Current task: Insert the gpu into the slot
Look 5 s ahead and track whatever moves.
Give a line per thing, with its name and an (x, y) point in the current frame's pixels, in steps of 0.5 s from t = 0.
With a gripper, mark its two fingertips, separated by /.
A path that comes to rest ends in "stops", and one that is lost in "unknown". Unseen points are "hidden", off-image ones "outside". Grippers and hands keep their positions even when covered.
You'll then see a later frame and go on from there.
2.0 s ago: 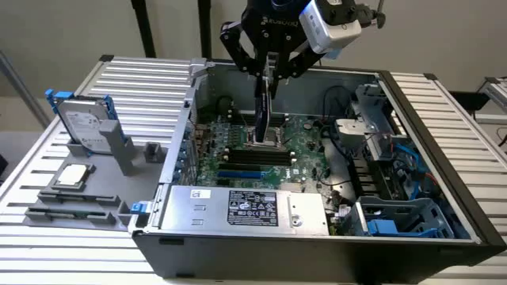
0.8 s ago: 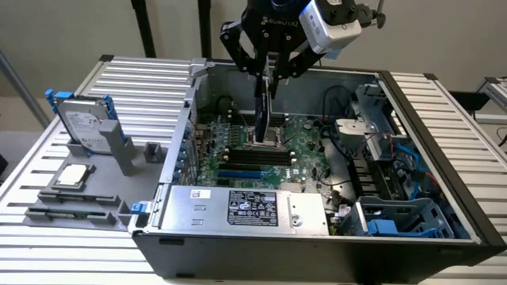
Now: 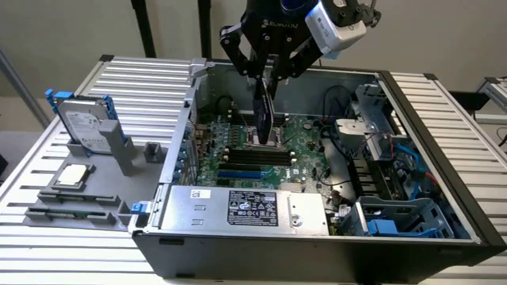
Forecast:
black graphics card: (263, 109) (263, 111) (264, 112) (263, 113) (262, 115) (261, 116) (260, 117) (260, 119) (260, 120) stops
gripper: (267, 95)/(257, 95) (266, 97)/(256, 97) (265, 98)/(255, 99) (264, 99)/(255, 101) (264, 101)/(254, 103) (263, 102)/(254, 105) (262, 104)/(254, 108) (261, 106)/(254, 110) (261, 108)/(254, 112) (260, 109)/(254, 114) (259, 112)/(254, 117)

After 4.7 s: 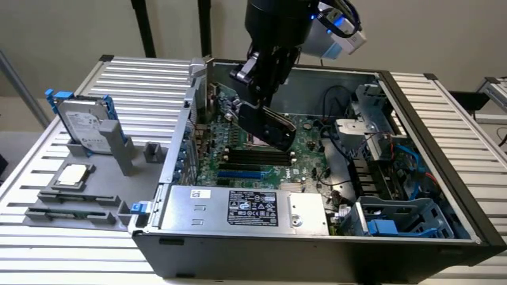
black graphics card: (259, 123) (259, 124) (258, 126) (258, 128) (258, 129) (257, 128) (257, 127) (256, 131) (255, 135) (254, 139) (253, 143)
gripper: (260, 110)/(254, 115) (259, 112)/(254, 118) (259, 114)/(255, 120) (258, 116)/(255, 123) (258, 118)/(256, 124) (258, 115)/(257, 122) (257, 117)/(256, 124) (256, 121)/(256, 128) (256, 125)/(255, 132) (255, 128)/(255, 135) (254, 132)/(254, 139)

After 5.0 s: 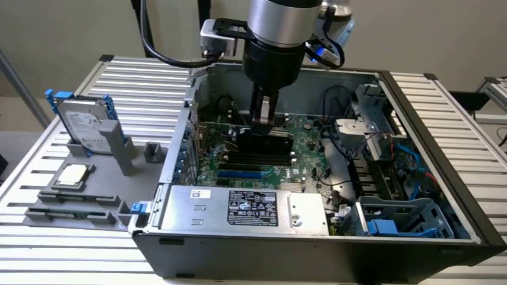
black graphics card: (253, 143) (251, 147) (249, 150) (248, 152) (247, 154) (245, 157) (244, 159) stops
gripper: (254, 132)/(254, 139) (252, 135)/(252, 142) (250, 138)/(249, 145) (249, 141)/(249, 148) (249, 144)/(249, 151) (248, 147)/(248, 154) (247, 150)/(247, 157) stops

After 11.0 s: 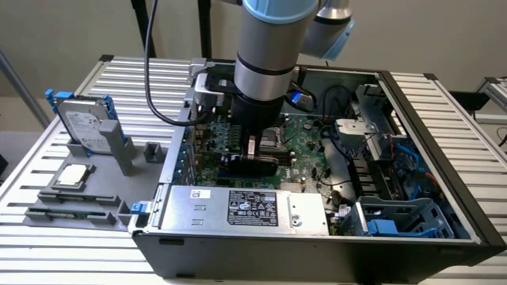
gripper: (244, 157)/(244, 163) (244, 158)/(244, 164) (244, 159)/(243, 166) (243, 160)/(243, 167) (244, 160)/(243, 167) (244, 155)/(243, 165) (244, 147)/(244, 157) (242, 142)/(241, 150) (235, 146)/(235, 146) (230, 147)/(230, 147) (225, 148)/(225, 149)

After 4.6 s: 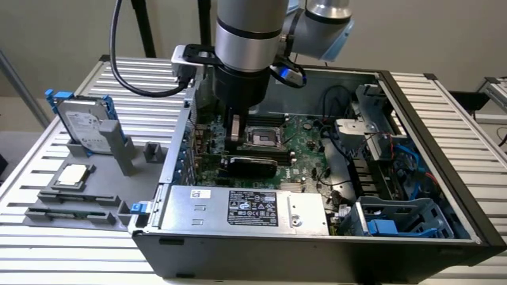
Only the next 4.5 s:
gripper: (229, 147)/(229, 148) (223, 148)/(223, 149) (216, 149)/(216, 150) (208, 150)/(208, 150) (202, 150)/(202, 150) (201, 150)/(201, 150) stops

